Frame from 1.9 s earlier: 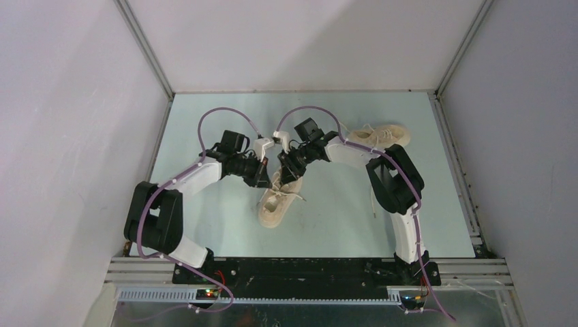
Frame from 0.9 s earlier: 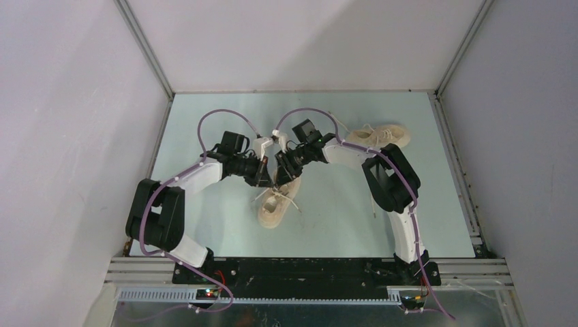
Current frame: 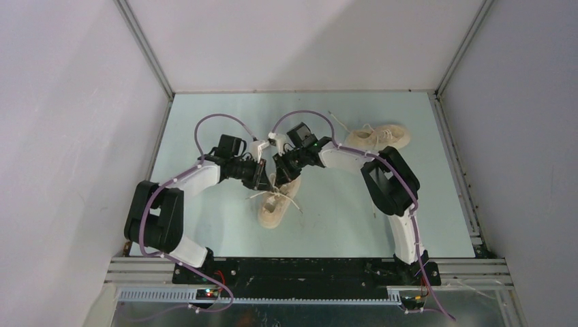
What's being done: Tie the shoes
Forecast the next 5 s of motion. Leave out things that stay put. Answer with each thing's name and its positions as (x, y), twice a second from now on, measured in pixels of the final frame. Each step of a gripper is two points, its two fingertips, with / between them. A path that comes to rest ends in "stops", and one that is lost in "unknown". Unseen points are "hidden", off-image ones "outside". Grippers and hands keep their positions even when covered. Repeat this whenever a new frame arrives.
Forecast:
robot's right gripper: (275, 186)/(275, 186) (274, 183)/(274, 183) (274, 186)/(275, 185) (281, 180)/(283, 178) (285, 182)/(287, 179) (283, 186)/(285, 183) (275, 185)/(277, 184) stops

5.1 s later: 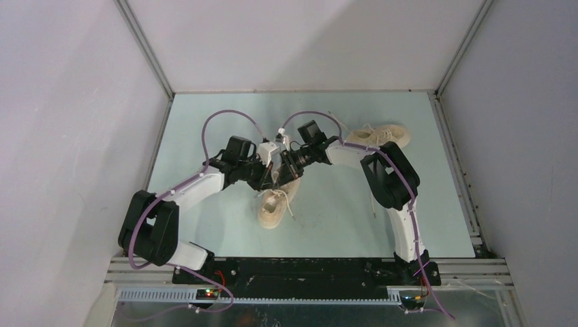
robot's left gripper: (274, 186)/(274, 186) (266, 179)/(271, 182) (263, 186)/(270, 191) (254, 175)/(262, 178) (250, 174)/(258, 175) stops
robot's right gripper: (276, 186)/(276, 186) (274, 184)/(274, 184) (271, 188)/(272, 187) (281, 173)/(282, 173) (275, 182)/(275, 182) (274, 184)/(274, 183) (272, 188)/(272, 187) (275, 184)/(275, 183) (273, 187)/(274, 186) (273, 182)/(274, 181) (271, 188)/(272, 187)

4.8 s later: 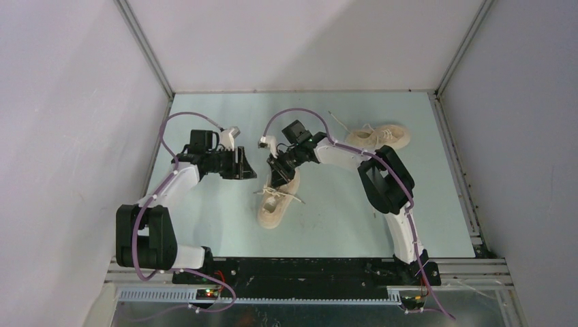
robot's left gripper: (246, 175)/(255, 175) (246, 174)/(255, 175) (246, 174)/(255, 175) (246, 174)/(255, 175) (246, 174)/(255, 175) (246, 174)/(255, 175) (246, 174)/(256, 175) (261, 181)/(269, 187) (278, 180)/(281, 199) (278, 185)/(278, 187) (268, 179)/(268, 179)

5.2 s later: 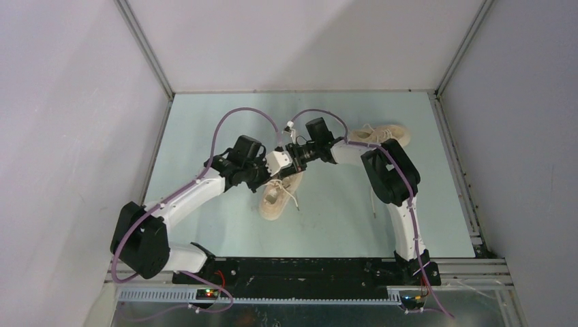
robot's left gripper: (266, 182)/(266, 182) (267, 181)/(267, 181) (267, 181)/(267, 181) (264, 180)/(264, 180) (257, 181)/(257, 181) (249, 187)/(249, 187) (244, 185)/(244, 185) (235, 185)/(237, 187) (240, 174)/(254, 181) (245, 176)/(263, 178) (252, 185)/(264, 187)
robot's right gripper: (278, 177)/(279, 177) (274, 179)/(274, 179) (274, 180)/(275, 180) (282, 172)/(282, 172) (291, 172)/(291, 172) (299, 179)/(299, 179) (303, 181)/(303, 181) (309, 182)/(309, 182) (302, 176)/(306, 174) (287, 180)/(291, 180) (278, 181)/(283, 184)

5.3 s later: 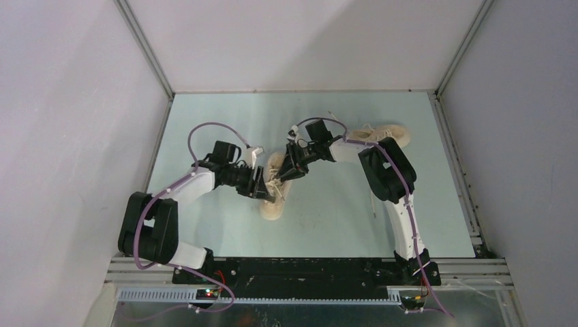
robot's left gripper: (263, 195)/(271, 197) (250, 181)/(263, 187) (243, 192)/(255, 197) (249, 195)/(252, 196) (249, 194)/(249, 194) (245, 194)/(245, 194) (247, 180)/(250, 182) (240, 177)/(254, 180) (244, 176)/(256, 176) (243, 180)/(254, 182) (244, 189)/(256, 191)
robot's right gripper: (277, 177)/(280, 180) (276, 173)/(280, 176) (272, 174)/(275, 176) (265, 176)/(266, 176) (277, 171)/(277, 171) (279, 178)/(279, 178) (282, 178)/(285, 179) (273, 183)/(278, 182) (271, 187)/(274, 186) (279, 193)/(279, 193) (282, 199)/(284, 198)

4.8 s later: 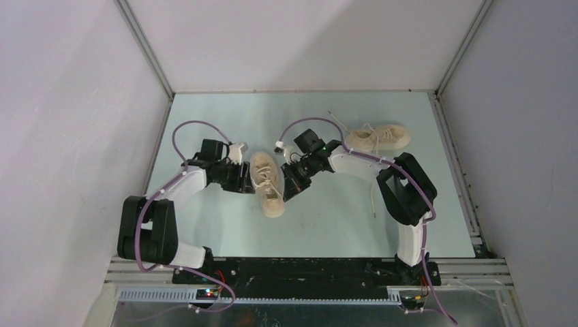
robot's left gripper: (244, 190)/(254, 191) (243, 178)/(257, 183) (225, 175)/(241, 176) (232, 176)/(244, 176) (256, 171)/(258, 172) (270, 182)/(274, 183) (273, 184)/(278, 187) (268, 177)/(276, 181) (272, 180)/(281, 185) (253, 166)/(266, 172) (223, 170)/(244, 171)
robot's right gripper: (284, 200)/(284, 200) (271, 168)/(276, 166) (255, 182)/(261, 176) (262, 176)/(263, 175) (273, 176)/(274, 175) (280, 187)/(284, 185) (288, 181)/(295, 177) (288, 185)/(295, 180) (289, 182)/(296, 178) (283, 178)/(290, 175) (286, 187)/(292, 181)

